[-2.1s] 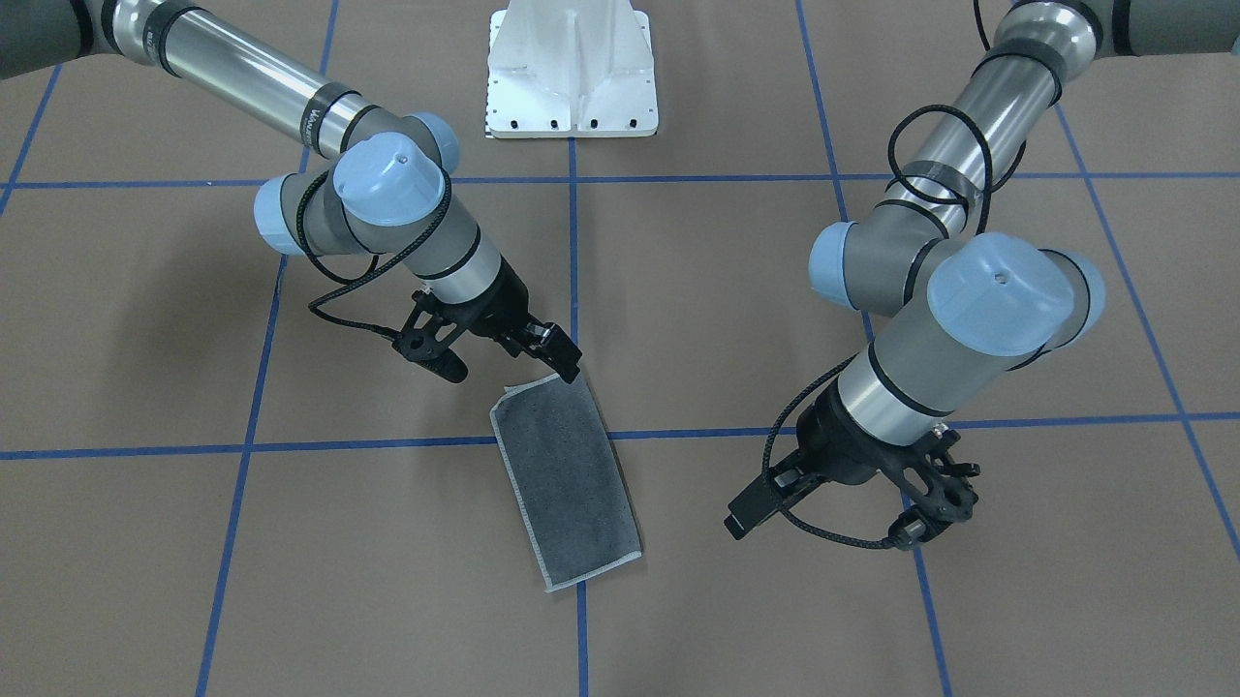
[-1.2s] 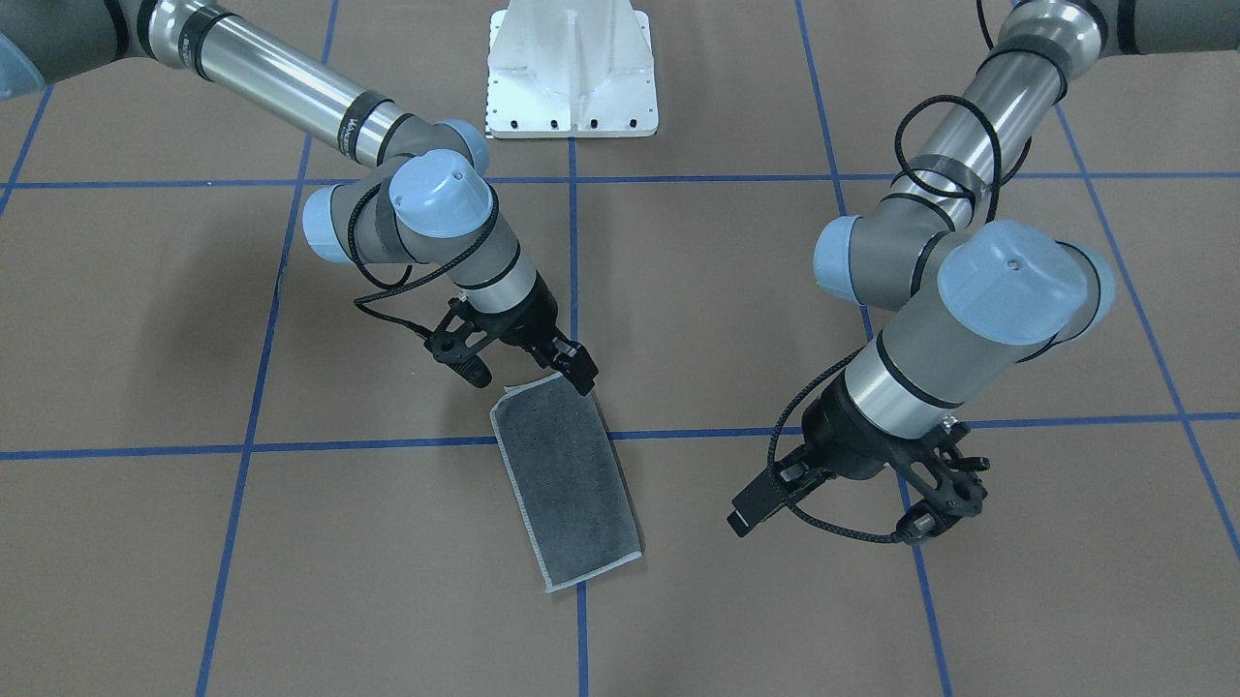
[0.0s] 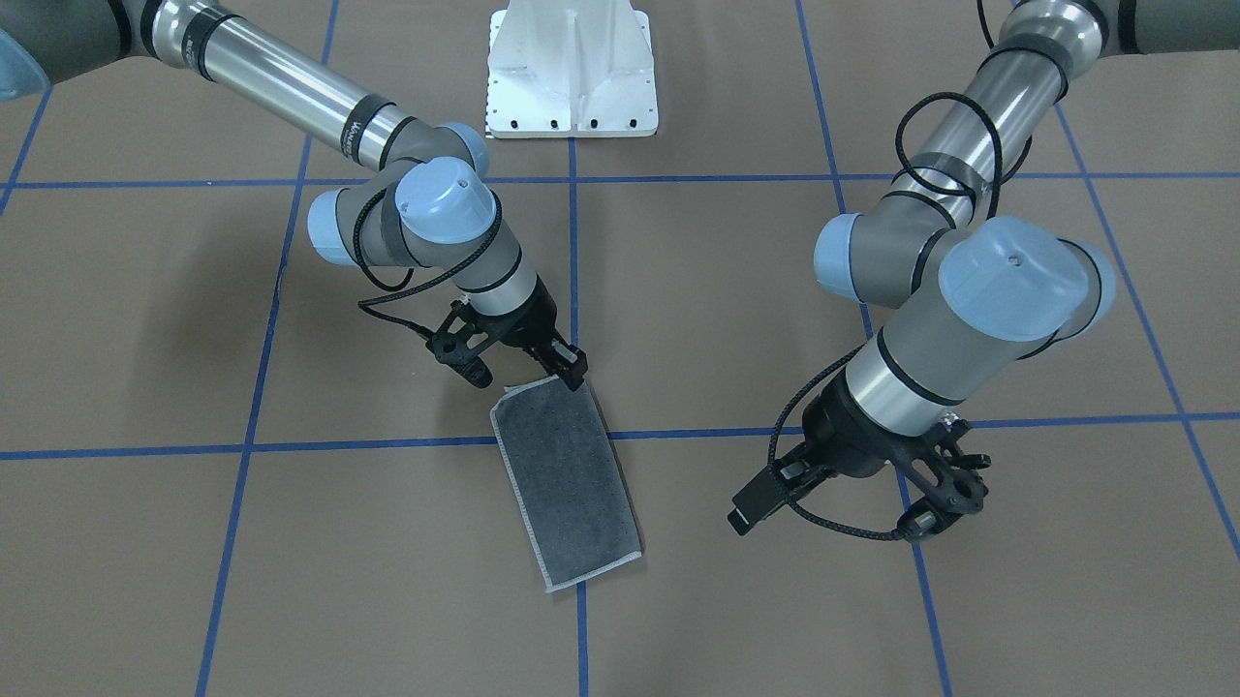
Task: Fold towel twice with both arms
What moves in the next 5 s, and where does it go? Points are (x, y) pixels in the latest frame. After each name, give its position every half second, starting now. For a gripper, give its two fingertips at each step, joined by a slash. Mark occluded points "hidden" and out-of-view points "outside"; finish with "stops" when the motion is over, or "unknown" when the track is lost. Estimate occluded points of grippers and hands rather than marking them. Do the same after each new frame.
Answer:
grey towel with pink inner side: (566, 480) (566, 480) (566, 480) (566, 479) (568, 477) (579, 427) (592, 372) (600, 340) stops
robot's left gripper: (794, 491)/(738, 524) (793, 491)/(737, 523) (792, 491)/(736, 524) (792, 490)/(736, 523) (794, 491)/(738, 525) (794, 492)/(739, 525) (795, 492)/(740, 526) (798, 490)/(743, 524) (800, 490)/(746, 523) (804, 481)/(751, 514) (793, 405)/(745, 432)
robot's right gripper: (579, 386)/(558, 372) (580, 385)/(557, 369) (580, 383)/(557, 367) (574, 375)/(572, 373) (576, 371)/(576, 370) (581, 334)/(581, 334) (602, 269)/(602, 269) (624, 244)/(623, 244) (637, 246)/(632, 244) (659, 265)/(622, 252) (580, 319)/(529, 298)

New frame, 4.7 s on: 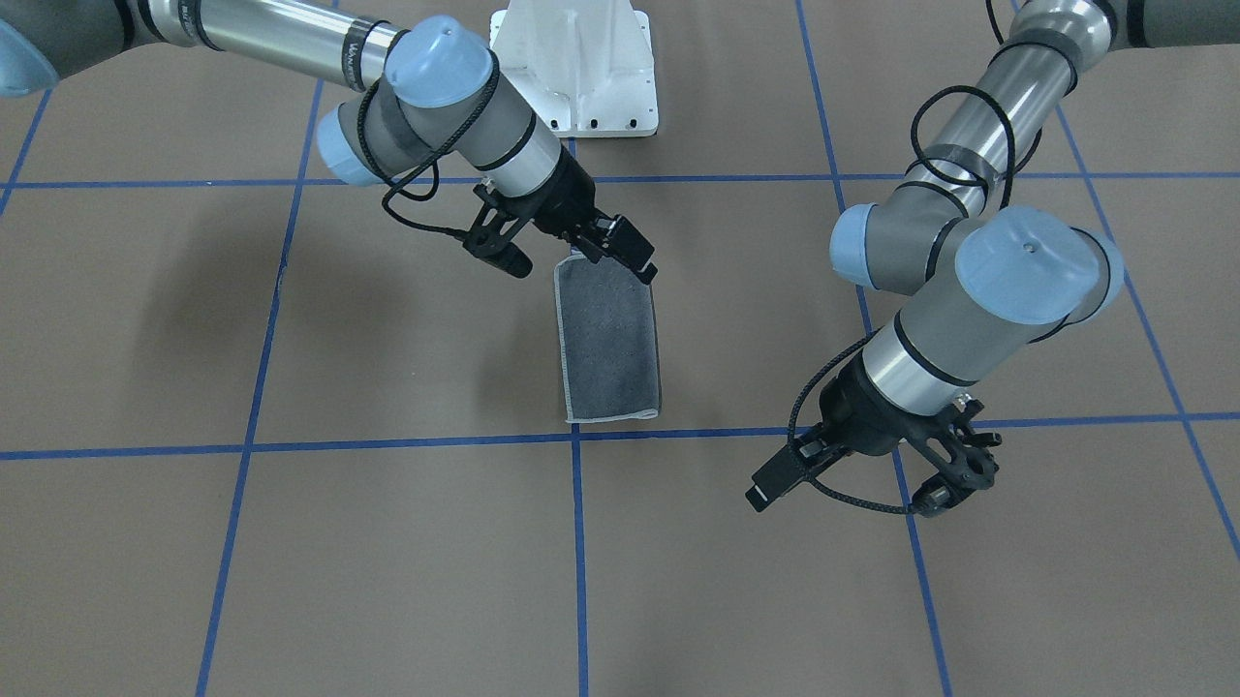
grey towel with pink inner side: (606, 335) (606, 335) (606, 335) (606, 335) (606, 335) (606, 335) (606, 335) (608, 337) (610, 340) (612, 343) (615, 365)
robot's left gripper: (808, 469)/(755, 500) (769, 369)/(723, 394) (705, 277)/(662, 296) (669, 240)/(626, 255) (656, 234)/(616, 247) (639, 237)/(607, 247) (638, 243)/(608, 254) (637, 248)/(611, 258) (621, 254)/(618, 255) (616, 268)/(615, 268) (638, 308)/(637, 309)
robot's right gripper: (650, 278)/(603, 260) (535, 337)/(483, 317) (424, 370)/(366, 364) (411, 375)/(352, 373) (410, 376)/(351, 373) (408, 377)/(349, 374) (404, 378)/(345, 374) stops

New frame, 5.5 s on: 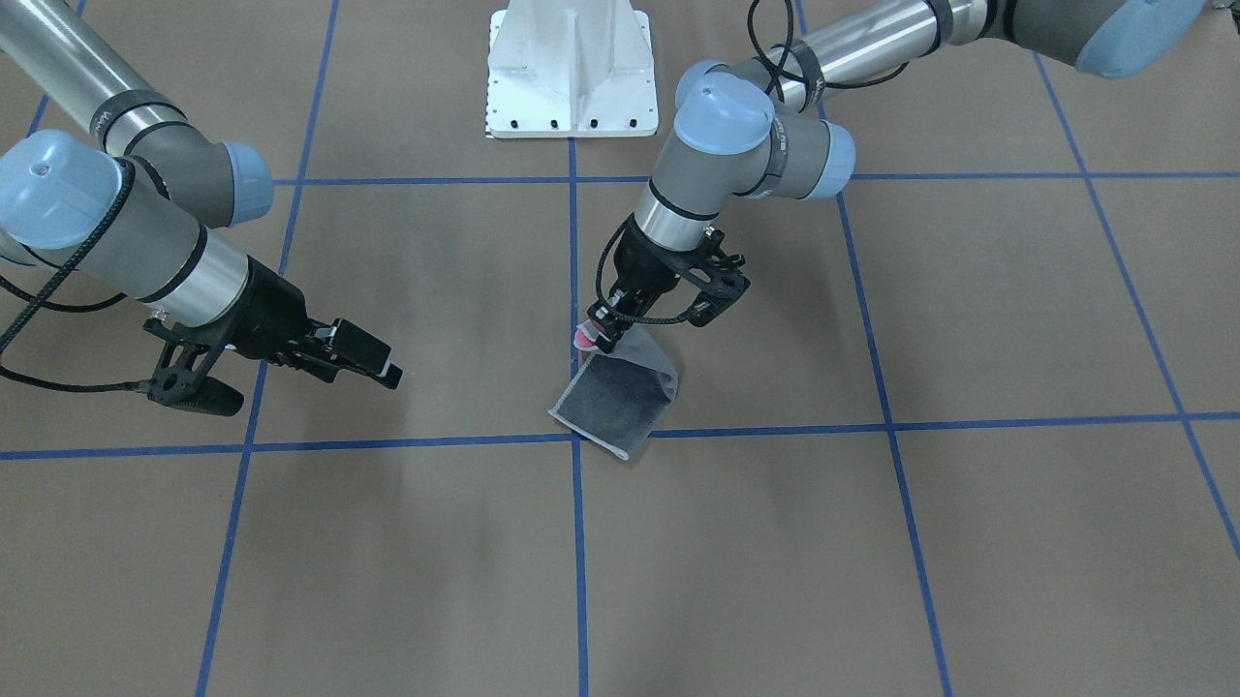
robot's left gripper: (605, 348)/(604, 348) (591, 376)/(590, 376) (597, 399)/(596, 400) (617, 423)/(616, 424) (616, 429)/(615, 431) (643, 426)/(618, 457) (677, 416)/(640, 461) (723, 395)/(683, 435) (750, 392)/(711, 434) (759, 395)/(720, 436) (761, 395)/(722, 436)
robot's right gripper: (397, 382)/(339, 377) (393, 383)/(335, 378) (393, 383)/(335, 378) (395, 383)/(337, 378) (395, 383)/(337, 378) (399, 384)/(341, 379) (423, 413)/(359, 414) (487, 449)/(418, 471) (585, 432)/(520, 463) (605, 422)/(550, 450) (598, 429)/(550, 454)

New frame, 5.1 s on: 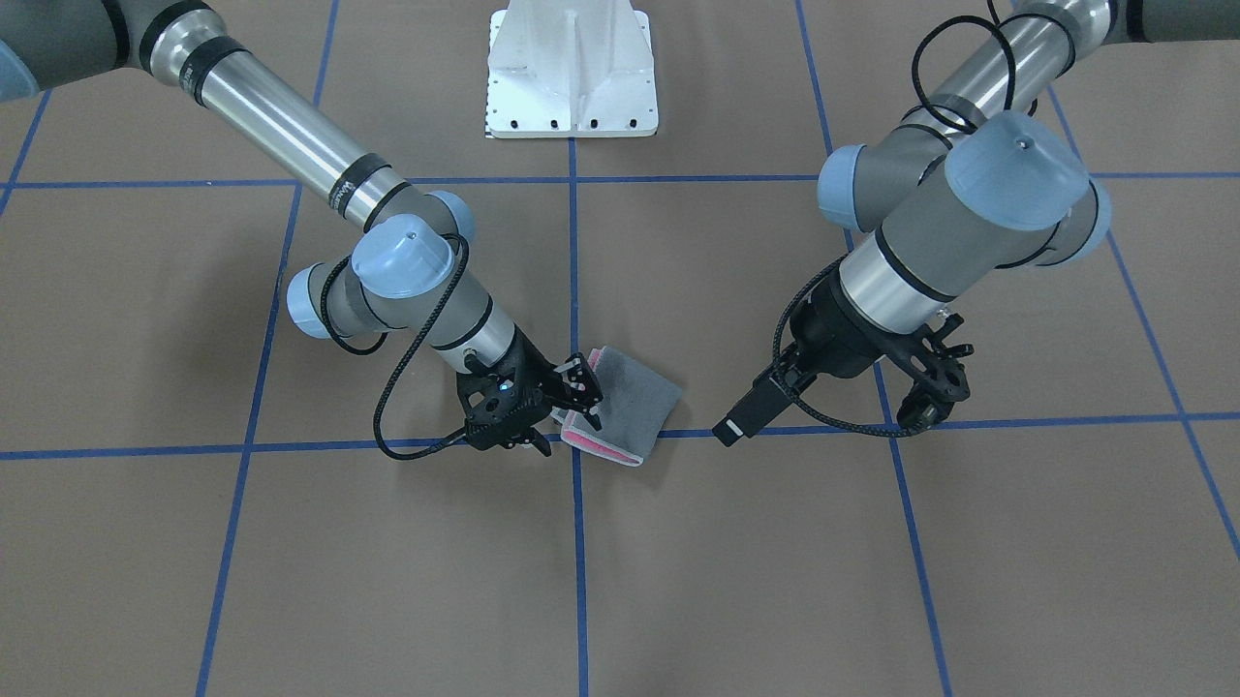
grey towel with pink inner side: (618, 405) (620, 406) (622, 406) (616, 413) (609, 419) (602, 422) (592, 420) (582, 418) stops
robot's left gripper: (761, 396)/(722, 437) (761, 396)/(723, 436) (762, 396)/(723, 437) (764, 397)/(725, 438) (764, 396)/(726, 436) (764, 394)/(726, 435) (764, 394)/(726, 435) (763, 394)/(725, 435) (762, 393)/(723, 433) (869, 403)/(819, 422) (1148, 393)/(1076, 400)
robot's right gripper: (598, 428)/(552, 452) (601, 421)/(564, 441) (595, 425)/(572, 437) (584, 432)/(576, 436) (558, 446)/(556, 447) (556, 439)/(554, 440) (529, 427)/(527, 428) (545, 414)/(518, 429) (540, 411)/(478, 446) (458, 439)/(383, 467) (164, 491)/(66, 518)

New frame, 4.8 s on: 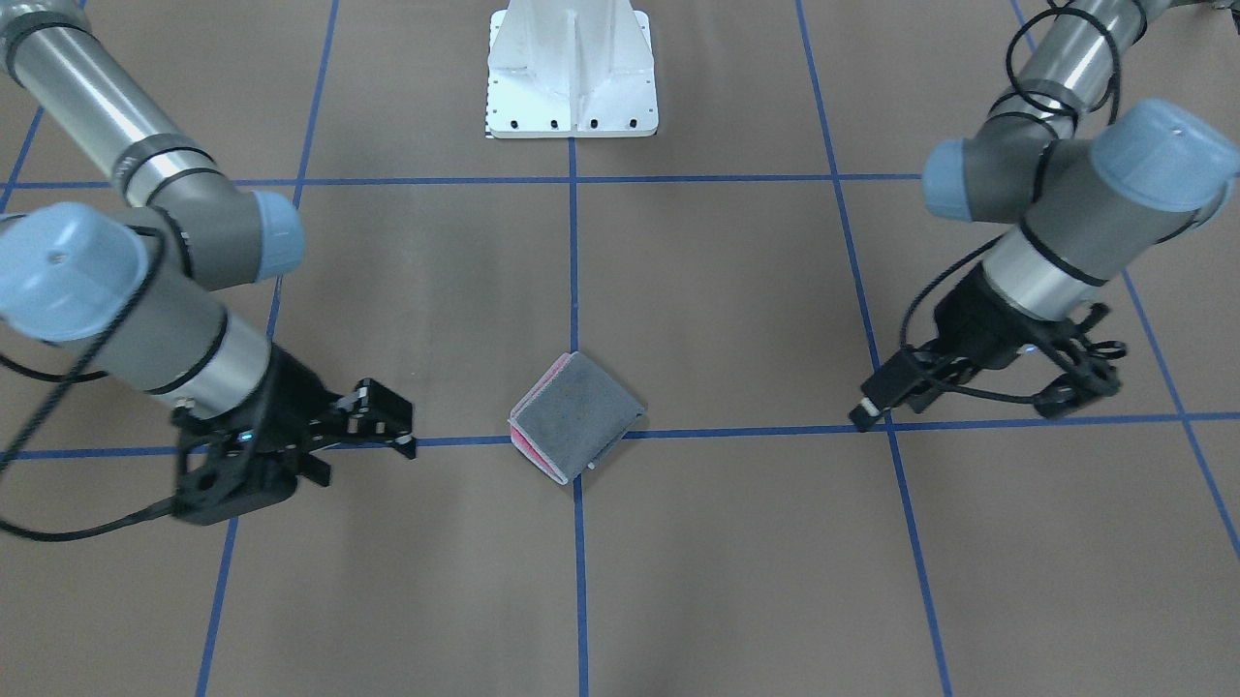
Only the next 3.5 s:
robot's left gripper: (1019, 408)/(961, 419) outside/(1222, 338) outside outside outside outside outside outside
robot's right gripper: (304, 475)/(218, 500) outside outside outside outside outside stops

